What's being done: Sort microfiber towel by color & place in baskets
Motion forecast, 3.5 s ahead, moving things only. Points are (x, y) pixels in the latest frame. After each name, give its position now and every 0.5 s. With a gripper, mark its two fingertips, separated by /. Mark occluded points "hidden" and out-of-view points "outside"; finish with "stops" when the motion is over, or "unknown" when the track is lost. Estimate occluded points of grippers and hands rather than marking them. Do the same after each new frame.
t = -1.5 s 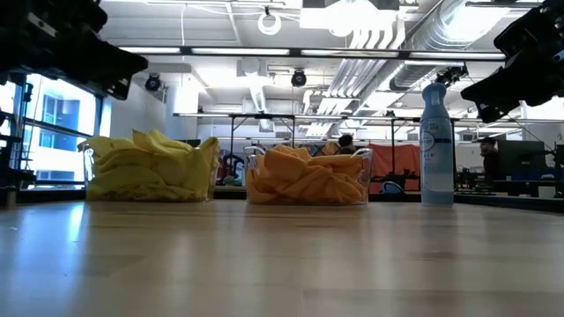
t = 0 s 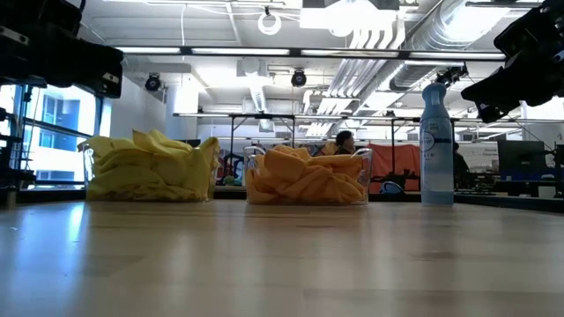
left gripper: (123, 55)/(117, 97) (128, 61)/(116, 101) (134, 66)/(115, 105) (137, 69)/(115, 107) stops

